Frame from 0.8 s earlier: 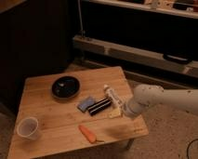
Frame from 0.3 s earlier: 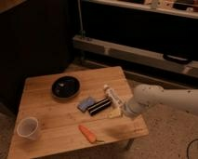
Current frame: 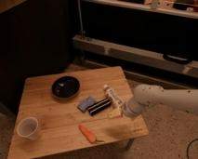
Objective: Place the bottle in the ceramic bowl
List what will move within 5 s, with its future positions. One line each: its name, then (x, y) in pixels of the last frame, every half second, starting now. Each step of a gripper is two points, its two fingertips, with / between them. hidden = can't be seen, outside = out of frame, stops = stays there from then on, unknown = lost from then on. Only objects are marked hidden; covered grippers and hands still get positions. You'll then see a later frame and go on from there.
clear plastic bottle with white cap: (114, 98) (114, 98) (114, 98) (114, 98) (114, 98) (114, 98) (114, 98) (114, 98) (113, 98) (109, 98) (107, 92)
black can with light stripes: (100, 107) (100, 107) (100, 107) (100, 107) (100, 107) (100, 107) (100, 107) (100, 107) (100, 107) (97, 108) (96, 108)
robot's right gripper: (109, 117)/(129, 117) (109, 117)/(129, 117) (109, 117)/(129, 117) (110, 116)/(129, 117) (112, 105)/(130, 105) (108, 97)/(124, 95) (102, 96)/(118, 93) (100, 95)/(116, 92) (98, 96)/(114, 92) (101, 96)/(110, 94) (105, 93)/(106, 93)

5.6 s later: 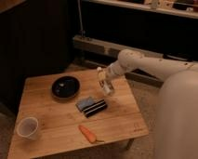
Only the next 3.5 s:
clear plastic bottle with white cap: (105, 82) (84, 71) (65, 70) (58, 79) (60, 81) (63, 84) (66, 85) (63, 86)
robot's right gripper: (102, 78)/(103, 78) (82, 68)/(83, 68) (60, 67)/(61, 66) (54, 75)/(55, 74) (53, 79)/(57, 78) (52, 83)/(66, 80) (57, 81)/(73, 80) (59, 81)/(74, 80)

